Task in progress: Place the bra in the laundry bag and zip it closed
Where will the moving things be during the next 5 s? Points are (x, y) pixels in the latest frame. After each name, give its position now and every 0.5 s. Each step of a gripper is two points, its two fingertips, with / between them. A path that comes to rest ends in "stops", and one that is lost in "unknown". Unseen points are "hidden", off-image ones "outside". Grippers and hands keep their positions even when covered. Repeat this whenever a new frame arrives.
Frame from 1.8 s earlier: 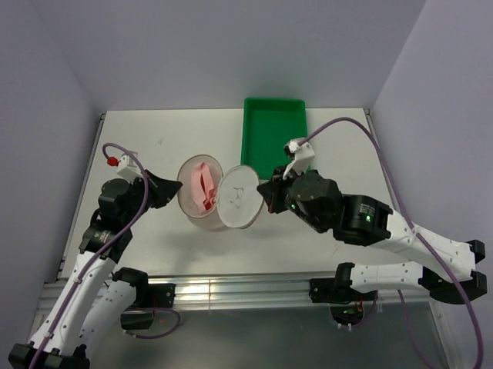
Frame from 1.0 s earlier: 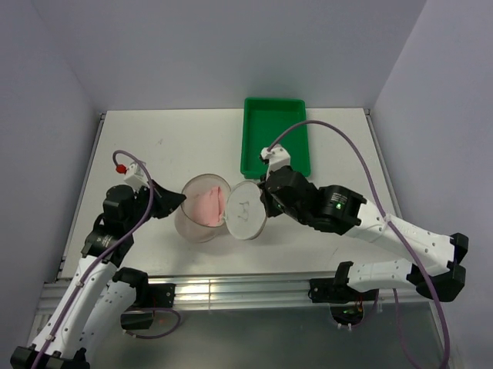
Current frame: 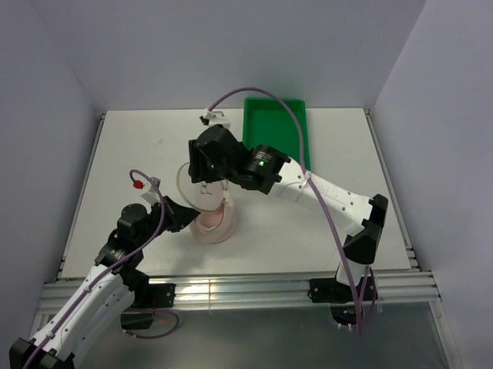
white mesh laundry bag: (208, 204) (206, 204) (206, 204) (206, 203) (210, 203) (214, 203) (216, 203) stops
pink bra: (212, 218) (212, 218) (212, 218) (212, 217) (217, 216) (222, 215) (225, 215) stops
robot's left gripper: (198, 211)/(198, 211) (197, 209)/(197, 209) (195, 210)/(195, 210) (193, 208)/(193, 208) (181, 186)/(182, 186) (168, 186)/(173, 183) (216, 211)/(218, 210) (216, 211)/(222, 206) (218, 210)/(224, 206) (222, 208)/(225, 205) (222, 207)/(225, 204)
robot's right gripper: (191, 171)/(207, 168) (235, 178)/(248, 178) (224, 187)/(236, 187) (221, 185)/(223, 185) (230, 188)/(230, 188) (229, 185)/(230, 185) (228, 186)/(228, 186) (231, 188)/(231, 188) stops

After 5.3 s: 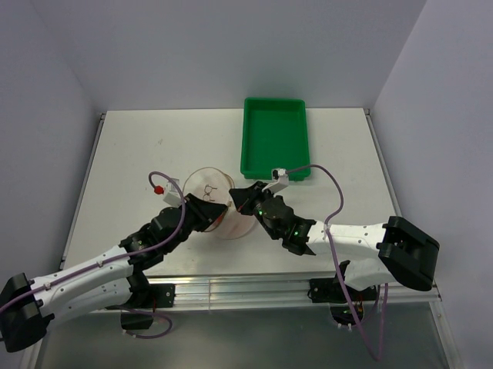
white mesh laundry bag: (218, 204) (218, 204) (220, 202) (221, 201) (221, 203) (225, 204) (227, 204) (233, 203) (225, 204) (230, 205) (229, 204)
pink bra: (226, 217) (226, 217) (229, 214) (231, 212) (231, 213) (232, 215) (234, 215) (242, 213) (231, 214) stops
robot's left gripper: (222, 207)/(225, 205) (223, 207)/(224, 206) (221, 209)/(222, 208) (210, 213)/(212, 213) (214, 211)/(215, 211) (227, 213)/(229, 213) (228, 212)/(229, 212) (209, 216)/(210, 216) (211, 218)/(213, 218) (234, 214)/(236, 214) (226, 217)/(227, 217)
robot's right gripper: (231, 190)/(231, 190) (231, 190)/(231, 190) (233, 187)/(233, 187) (233, 178)/(234, 178) (224, 193)/(244, 192) (234, 204)/(244, 206) (237, 207)/(237, 207) (252, 185)/(252, 185) (241, 182)/(257, 184) (242, 206)/(253, 208) (253, 194)/(253, 194)

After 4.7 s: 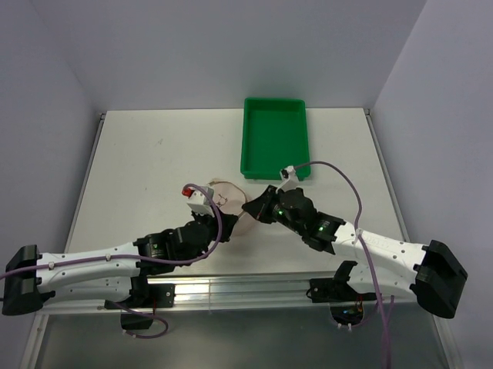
white mesh laundry bag: (230, 208) (227, 200) (235, 189) (236, 187) (236, 186) (236, 186) (237, 185) (233, 190) (222, 203) (227, 203) (226, 197)
pink bra: (233, 214) (231, 209) (237, 197) (238, 196) (238, 196) (238, 196) (239, 196) (235, 200) (223, 213) (228, 213) (228, 208)
robot's left gripper: (234, 215)/(236, 215) (213, 218)/(215, 218) (225, 220)/(225, 220) (210, 211)/(211, 211) (210, 209)/(223, 210) (219, 207)/(229, 209) (227, 204)/(227, 204) (216, 201)/(216, 201) (220, 212)/(220, 212) (232, 219)/(232, 219) (220, 217)/(220, 217)
robot's right gripper: (244, 205)/(244, 205) (250, 184)/(250, 184) (247, 188)/(261, 189) (238, 202)/(252, 205) (240, 197)/(244, 199) (242, 197)/(243, 198) (242, 197)/(243, 198) (253, 188)/(253, 188) (240, 192)/(255, 195) (237, 205)/(243, 206) (240, 197)/(240, 197)

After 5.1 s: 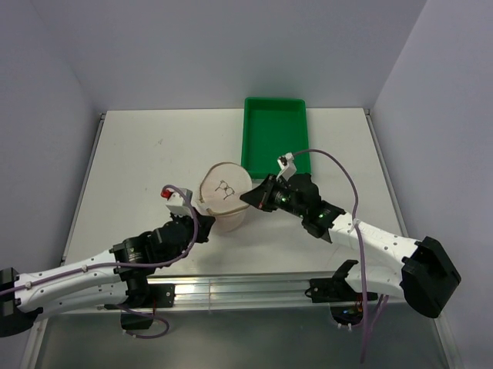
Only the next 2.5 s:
white mesh laundry bag: (225, 195) (219, 197) (204, 199) (202, 192) stops
pink bra: (226, 207) (222, 209) (210, 209) (204, 203) stops
robot's left gripper: (212, 217)/(212, 217) (199, 214)/(199, 214) (159, 207)/(176, 200) (150, 205)/(173, 197) (156, 198)/(181, 194) (149, 198)/(173, 195)
robot's right gripper: (243, 196)/(243, 196) (236, 193)/(236, 193) (204, 193)/(204, 193) (209, 189)/(230, 190) (274, 178)/(294, 177) (309, 186)/(329, 188)

